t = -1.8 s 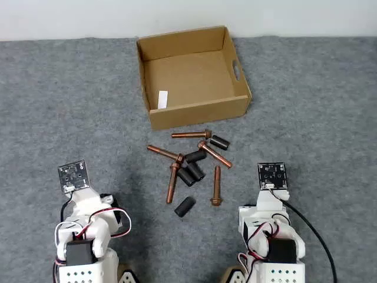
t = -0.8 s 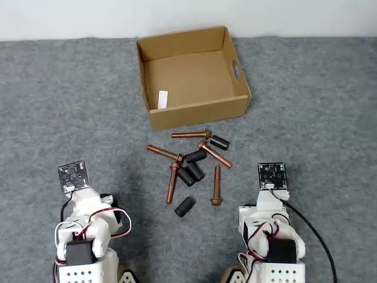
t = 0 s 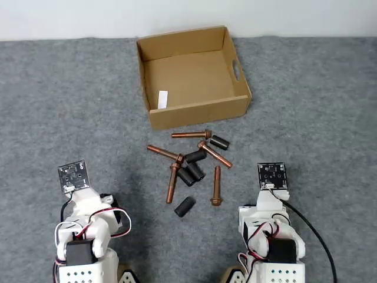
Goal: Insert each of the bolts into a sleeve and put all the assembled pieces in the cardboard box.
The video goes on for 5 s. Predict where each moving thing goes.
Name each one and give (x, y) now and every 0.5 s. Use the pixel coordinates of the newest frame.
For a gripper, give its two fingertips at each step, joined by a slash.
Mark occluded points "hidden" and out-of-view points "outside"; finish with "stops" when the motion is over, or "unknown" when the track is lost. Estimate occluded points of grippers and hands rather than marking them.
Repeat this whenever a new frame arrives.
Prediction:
right gripper: (250, 207)/(255, 207) (250, 207)/(255, 207) (251, 203)/(256, 203) (251, 185)/(257, 184) (237, 161)/(245, 156) (221, 147)/(231, 137) (217, 148)/(225, 136) (215, 147)/(222, 137) (218, 142)/(225, 132) (242, 132)/(250, 124) (292, 167)/(302, 167)

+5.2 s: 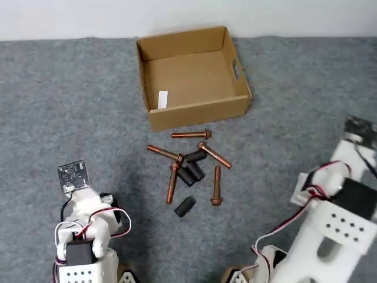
black cylindrical sleeve: hidden hidden hidden hidden hidden hidden hidden hidden (232, 187) (213, 188) (182, 191)
copper bolt: (173, 182) (173, 182) (173, 182) (173, 182) (173, 182) (171, 182) (161, 179) (143, 173) (125, 166) (128, 164) (144, 163)
left gripper: (102, 196)/(107, 195) (96, 170)/(102, 170) (117, 166)/(123, 167) (156, 164)/(167, 166) (166, 167)/(180, 171) (169, 168)/(178, 171) (160, 166)/(169, 168) (137, 162)/(147, 163) (114, 158)/(126, 157) (113, 157)/(127, 155) (126, 157)/(143, 155)
right gripper: (312, 182)/(323, 184) (332, 203)/(342, 210) (330, 205)/(339, 212) (335, 210)/(345, 217) (339, 213)/(349, 221) (340, 213)/(349, 220) (331, 211)/(341, 218) (286, 203)/(299, 206) (241, 194)/(257, 194) (205, 193)/(221, 188) (176, 197)/(189, 187)

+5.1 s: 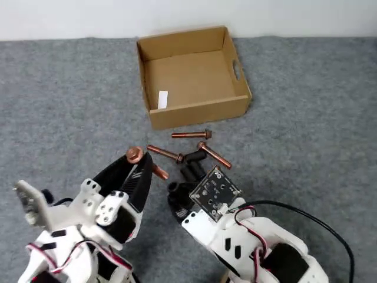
black cylindrical sleeve: (176, 192) (173, 190) (174, 190) (173, 189) (180, 183) (213, 155) (209, 90) (198, 72) hidden hidden hidden
copper bolt: (147, 163) (153, 167) (160, 174) (168, 184) (181, 182) (217, 153) (210, 88) (199, 71) hidden hidden hidden
left gripper: (129, 157)/(146, 155) (134, 160)/(151, 159) (142, 165)/(160, 165) (150, 175)/(170, 179) (142, 175)/(166, 190) (101, 162)/(105, 161) (95, 163)/(100, 163) (89, 166)/(94, 166) (86, 167)/(90, 167) stops
right gripper: (170, 198)/(183, 187) (167, 195)/(181, 184) (167, 195)/(181, 183) (166, 194)/(179, 178) (173, 188)/(187, 173) (203, 157)/(221, 152) (199, 92)/(218, 91) (190, 74)/(206, 72) (187, 79)/(202, 75) (187, 85)/(204, 81) (196, 96)/(211, 92)

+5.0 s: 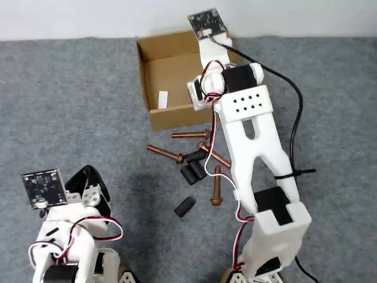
black cylindrical sleeve: (197, 170) (197, 170) (197, 170) (197, 170) (196, 170) hidden hidden hidden (279, 197) (279, 194) (283, 195)
black cylindrical sleeve: (189, 175) (189, 175) (189, 175) (188, 176) (186, 178) (181, 182) stops
left gripper: (86, 167)/(90, 167) (87, 167)/(91, 167) (87, 167)/(91, 167) (87, 167)/(91, 167) (87, 167)/(91, 167) (87, 167)/(91, 167) (87, 167)/(91, 167) (83, 168)/(88, 168) (68, 172)/(74, 172) (87, 149)/(94, 147) (110, 150)/(114, 154)
right gripper: (196, 96)/(211, 92) (191, 141)/(204, 136) (190, 158)/(203, 152) (190, 170)/(202, 163) (190, 173)/(202, 166) (192, 157)/(204, 152) (230, 162)/(243, 161) (276, 185)/(290, 188) (270, 193)/(287, 199) (269, 191)/(287, 198) (273, 193)/(291, 200)

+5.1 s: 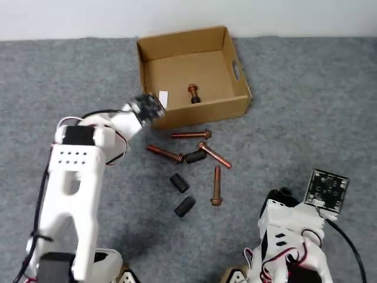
black cylindrical sleeve: (284, 196) (284, 196) (284, 196) (284, 196) (284, 196) (281, 195) (263, 197) (237, 199) (204, 214) (184, 218) (180, 212)
copper bolt: (166, 153) (166, 153) (166, 153) (166, 153) hidden hidden hidden (153, 157) (145, 175) (144, 172) (160, 182)
left gripper: (114, 150)/(118, 155) (140, 148)/(140, 159) (158, 146)/(156, 159) (170, 148)/(167, 160) (174, 151)/(171, 162) (175, 146)/(176, 155) (164, 144)/(172, 152) (145, 149)/(161, 155) (132, 165)/(148, 165) (126, 162)/(144, 160) (144, 172)/(162, 170)
right gripper: (274, 193)/(292, 200) (274, 193)/(292, 200) (274, 193)/(292, 200) (274, 193)/(292, 200) (274, 193)/(292, 200) (271, 193)/(289, 200) (253, 196)/(272, 199) (228, 201)/(247, 199) (196, 219)/(212, 210) (177, 223)/(191, 210) (171, 218)/(184, 203)

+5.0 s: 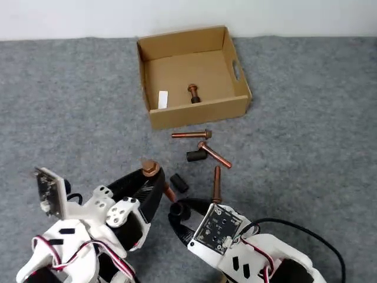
black cylindrical sleeve: (180, 212) (180, 212) (179, 212) (186, 204) (200, 188) (213, 172) (217, 130) (212, 66) hidden hidden hidden
copper bolt: (160, 182) (165, 189) (169, 201) (182, 201) (198, 185) (214, 170) (218, 129) (212, 65) (214, 78) hidden hidden
left gripper: (143, 171)/(161, 170) (149, 178)/(167, 178) (155, 192)/(172, 195) (151, 196)/(165, 201) (132, 186)/(142, 189) (113, 176)/(120, 177) (105, 176)/(110, 176) (108, 185)/(112, 185) stops
right gripper: (171, 218)/(184, 203) (171, 217)/(184, 203) (171, 218)/(184, 203) (178, 209)/(192, 195) (191, 190)/(207, 181) (204, 171)/(222, 166) (207, 128)/(226, 125) (202, 63)/(219, 62) (205, 79)/(221, 77) (203, 87)/(221, 85) (202, 84)/(221, 82)

